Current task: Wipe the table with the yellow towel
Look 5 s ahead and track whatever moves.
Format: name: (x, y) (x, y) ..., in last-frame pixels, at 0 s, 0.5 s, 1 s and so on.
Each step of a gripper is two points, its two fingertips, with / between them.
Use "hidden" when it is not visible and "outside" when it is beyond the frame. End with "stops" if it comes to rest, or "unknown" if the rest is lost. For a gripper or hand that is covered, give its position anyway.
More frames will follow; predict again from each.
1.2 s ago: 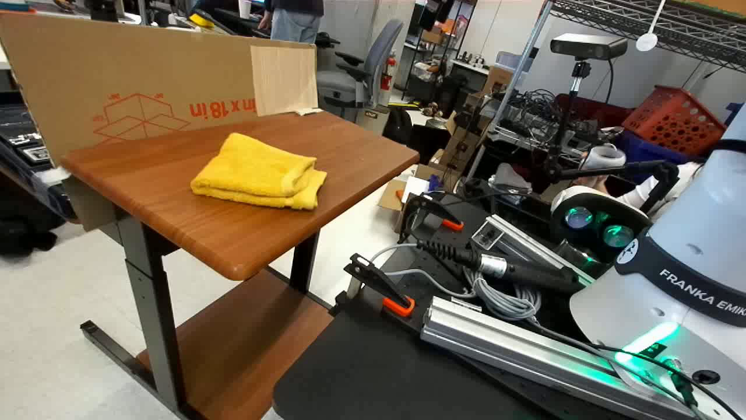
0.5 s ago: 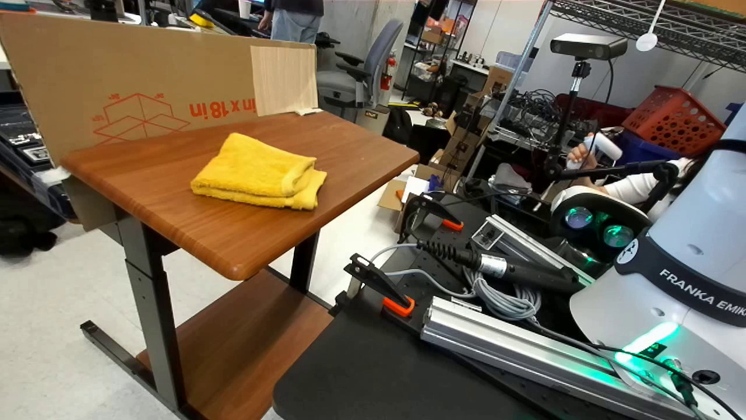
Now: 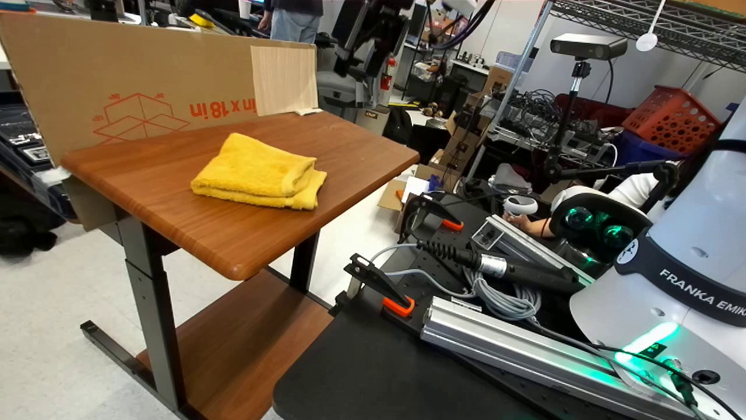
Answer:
yellow towel: (259, 173) (259, 173) (259, 173) (259, 173) (263, 169) (283, 161) (349, 145) (377, 144) (362, 142) (314, 137) (266, 132)
gripper: (372, 69)/(344, 68) (348, 108)/(316, 112) (334, 105)/(299, 109) (298, 126)/(254, 133) (284, 168)/(240, 180) (301, 155)/(261, 163) (367, 147)/(336, 149) (394, 149)/(364, 151) (382, 146)/(350, 146) (340, 136)/(306, 134) (288, 136)/(247, 133)

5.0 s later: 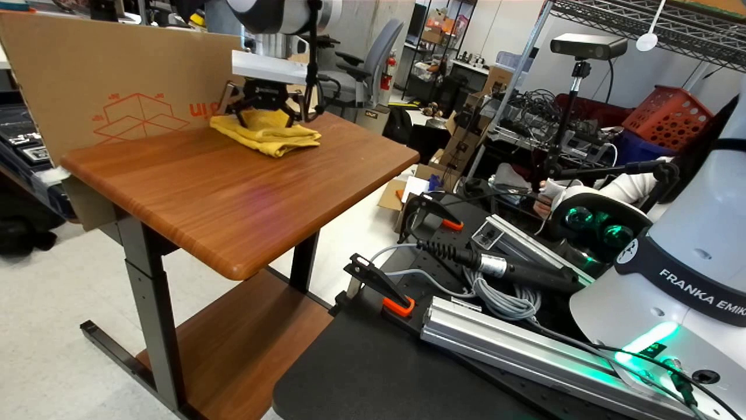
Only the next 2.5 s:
yellow towel: (266, 132) (234, 156) (267, 183) (348, 157) (370, 145) (369, 144)
gripper: (288, 136)/(247, 133) (242, 156)/(188, 159) (293, 176)/(252, 188) (368, 153)/(337, 157) (383, 139)/(352, 139) (367, 78)/(333, 67)

